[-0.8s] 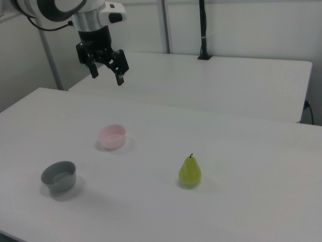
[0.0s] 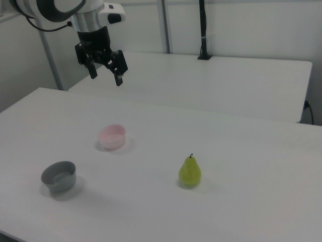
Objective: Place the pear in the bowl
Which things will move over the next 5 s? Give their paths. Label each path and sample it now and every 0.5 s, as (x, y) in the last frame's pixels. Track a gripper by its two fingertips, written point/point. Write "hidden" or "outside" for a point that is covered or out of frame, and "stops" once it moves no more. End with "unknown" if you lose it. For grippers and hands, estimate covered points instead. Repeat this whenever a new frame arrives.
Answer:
green pear: (190, 172) (190, 172) (190, 172) (190, 172) (190, 172) (190, 172) (190, 172) (183, 164) (164, 143) (145, 122) (129, 105)
gripper: (120, 84)/(96, 78) (123, 89)/(97, 84) (140, 95)/(110, 94) (176, 114)/(148, 112) (193, 146)/(167, 143) (202, 166)/(177, 162) (202, 174)/(178, 170) (200, 172)/(181, 169) (187, 149)/(167, 147) (162, 126)/(141, 124) (137, 108)/(118, 105)

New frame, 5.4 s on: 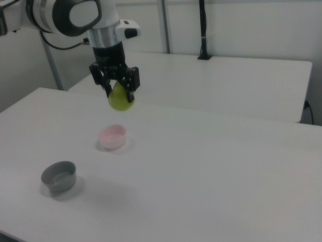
green pear: (121, 96) (116, 104) (111, 111) (109, 119) (109, 126) (108, 130) stops
gripper: (131, 101)/(112, 97) (120, 99)/(102, 97) (117, 112)/(102, 110) (117, 121)/(103, 119) (117, 130)/(103, 128) (118, 131)/(101, 129) (120, 124)/(101, 122) (115, 114)/(95, 111) (109, 101)/(87, 97) (118, 92)/(95, 86) (128, 90)/(102, 86)

